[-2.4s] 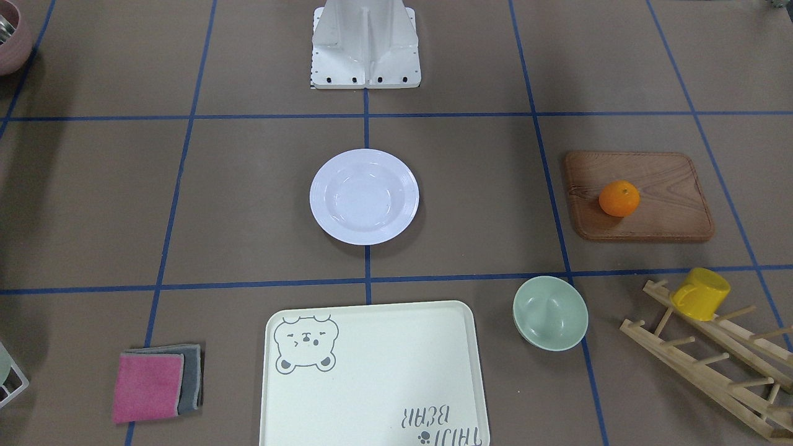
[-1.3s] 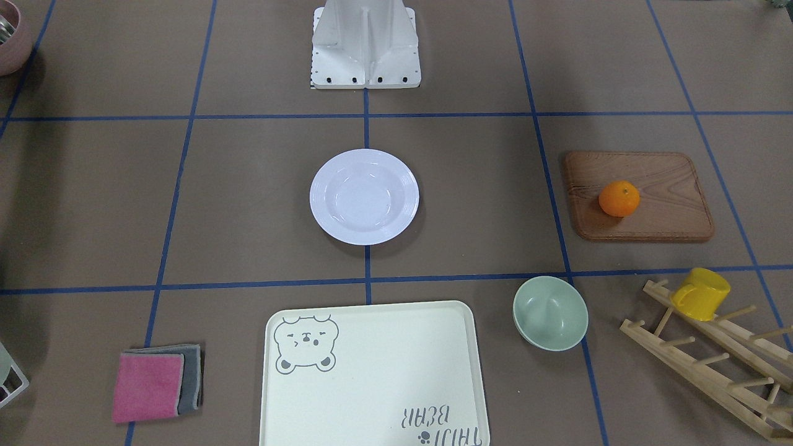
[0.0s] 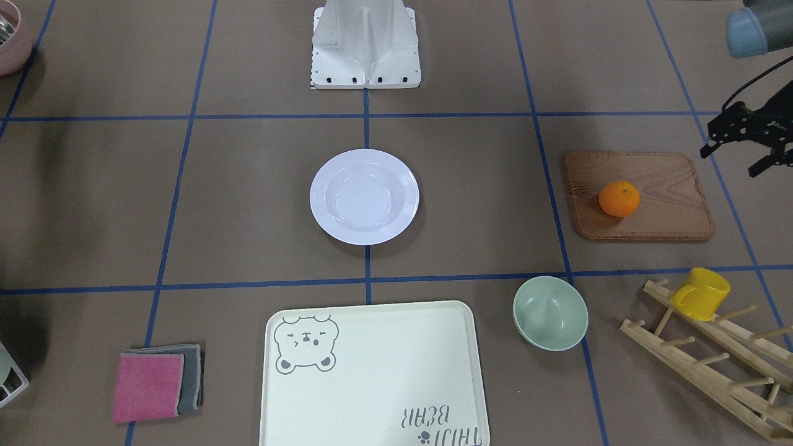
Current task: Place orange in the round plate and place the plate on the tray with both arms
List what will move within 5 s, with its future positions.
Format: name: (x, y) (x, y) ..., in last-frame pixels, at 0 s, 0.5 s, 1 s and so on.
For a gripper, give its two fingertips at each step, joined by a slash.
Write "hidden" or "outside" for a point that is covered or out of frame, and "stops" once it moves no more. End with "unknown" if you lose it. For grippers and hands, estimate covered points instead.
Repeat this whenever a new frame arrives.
orange: (618, 198) (618, 198) (618, 198) (619, 199) (620, 200) (599, 195) (518, 188) (404, 182) (358, 189) (356, 195) (354, 195)
robot's left gripper: (747, 174)/(702, 157) (676, 187)/(633, 175) (652, 196)/(610, 186) (639, 209)/(598, 199) (638, 212)/(599, 203) (619, 206)/(585, 197) (529, 203)/(495, 196) (421, 189)/(385, 188) (373, 201)/(338, 203) (373, 206)/(338, 208) (383, 202)/(339, 200)
robot's right gripper: outside outside outside outside outside outside outside (5, 174)/outside stops

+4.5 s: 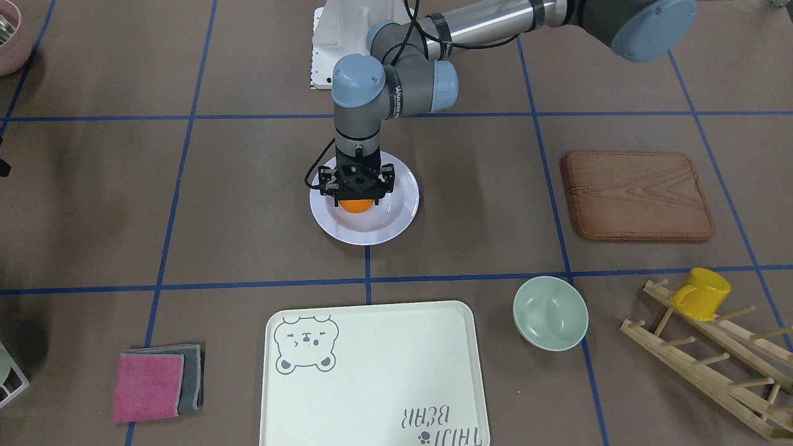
robot's left gripper: (374, 206)/(337, 207) (387, 201)/(343, 199) (499, 189)/(452, 180) (668, 189)/(616, 172) outside/(791, 157) outside outside stops
robot's right gripper: (7, 174)/outside (11, 173)/outside (92, 175)/(43, 186) (189, 143)/(151, 152) (262, 121)/(233, 128) (299, 108)/(277, 115) (330, 141)/(314, 140) (321, 169)/(308, 164) (322, 181)/(311, 176) (331, 187)/(322, 183) (330, 189)/(325, 186)

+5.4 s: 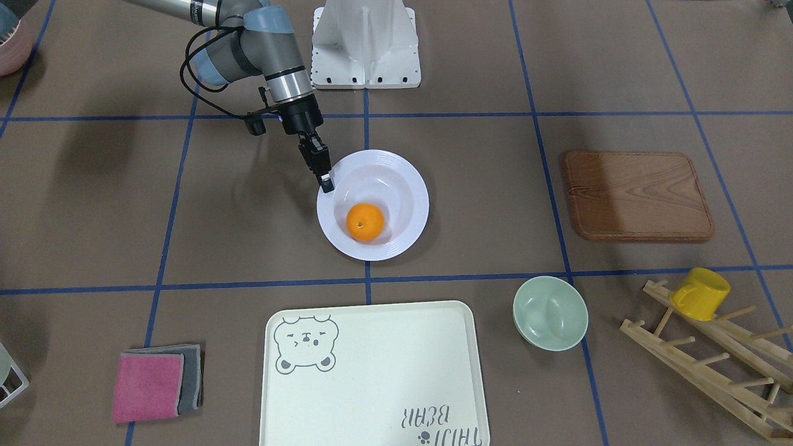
orange: (364, 222) (369, 234) (374, 247) (375, 309) (376, 388) (384, 390) (391, 390) (392, 386) stops
white round plate: (373, 204) (367, 219) (362, 233) (364, 293) (370, 368) (380, 371) stops
robot's right gripper: (329, 189)/(327, 188) (325, 189)/(325, 189) (315, 199)/(315, 199) (315, 259)/(315, 259) (329, 323)/(329, 322) (347, 334)/(347, 333) (355, 314)/(349, 308) (342, 282)/(312, 266) (255, 253)/(207, 241) (136, 231)/(76, 230) outside

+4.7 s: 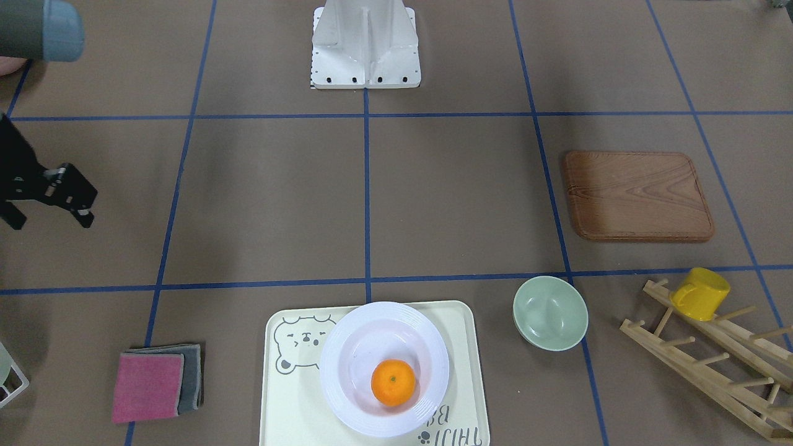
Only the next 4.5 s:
robot's right gripper: (85, 222)/(22, 225) outside outside outside outside outside outside outside outside outside

